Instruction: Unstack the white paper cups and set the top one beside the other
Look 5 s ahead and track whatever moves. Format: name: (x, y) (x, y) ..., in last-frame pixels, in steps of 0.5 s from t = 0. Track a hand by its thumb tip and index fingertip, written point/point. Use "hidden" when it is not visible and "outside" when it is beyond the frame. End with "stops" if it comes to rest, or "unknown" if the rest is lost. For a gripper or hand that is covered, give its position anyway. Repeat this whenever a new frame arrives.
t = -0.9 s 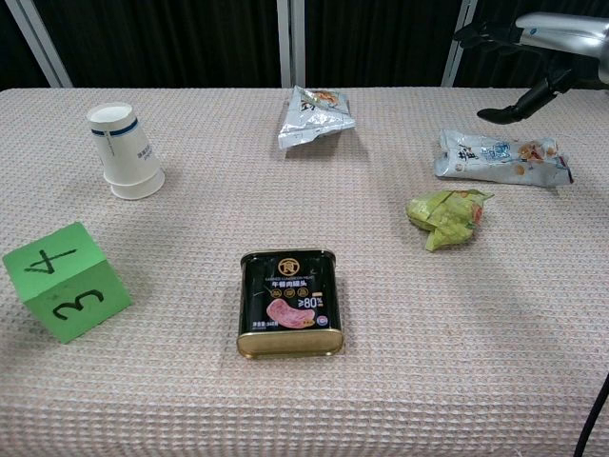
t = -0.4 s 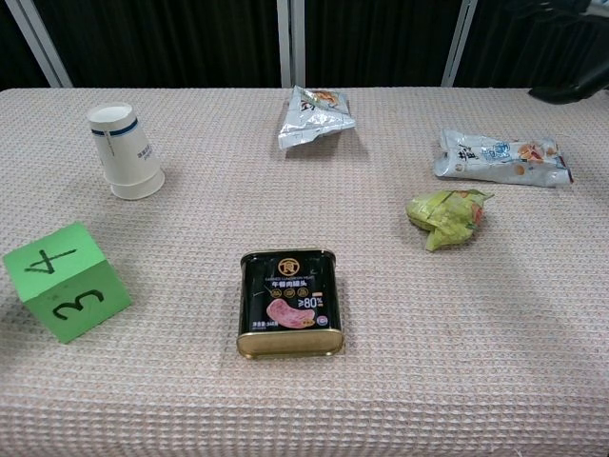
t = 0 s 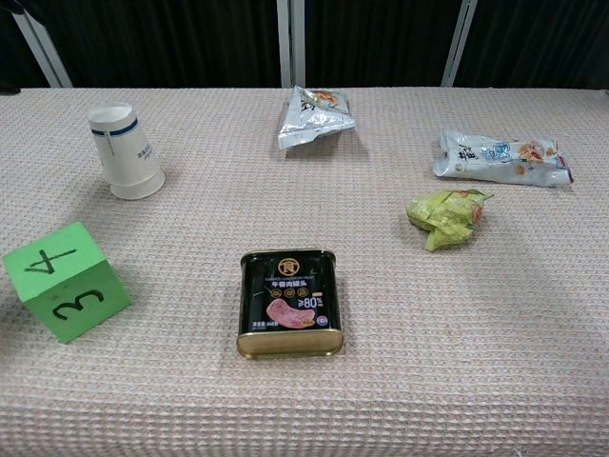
white paper cup with blue stripe: (124, 145) (124, 145) (124, 145) (124, 145) (124, 143) (110, 102) (127, 78) (166, 120) (187, 150) (182, 159) (181, 162)
white paper cup with blue stripe: (129, 160) (129, 160) (129, 160) (129, 160) (129, 158) (117, 130) (135, 155) (132, 158) stops
left robot hand: (19, 91)/(44, 23) (83, 118)/(112, 76) (109, 132)/(135, 102) (109, 130)/(132, 104) (107, 125)/(128, 101) (90, 83)/(111, 57) (106, 58)/(126, 30) (151, 102)/(174, 76) (177, 134)/(200, 109) (174, 145)/(194, 120) (172, 147)/(195, 117)

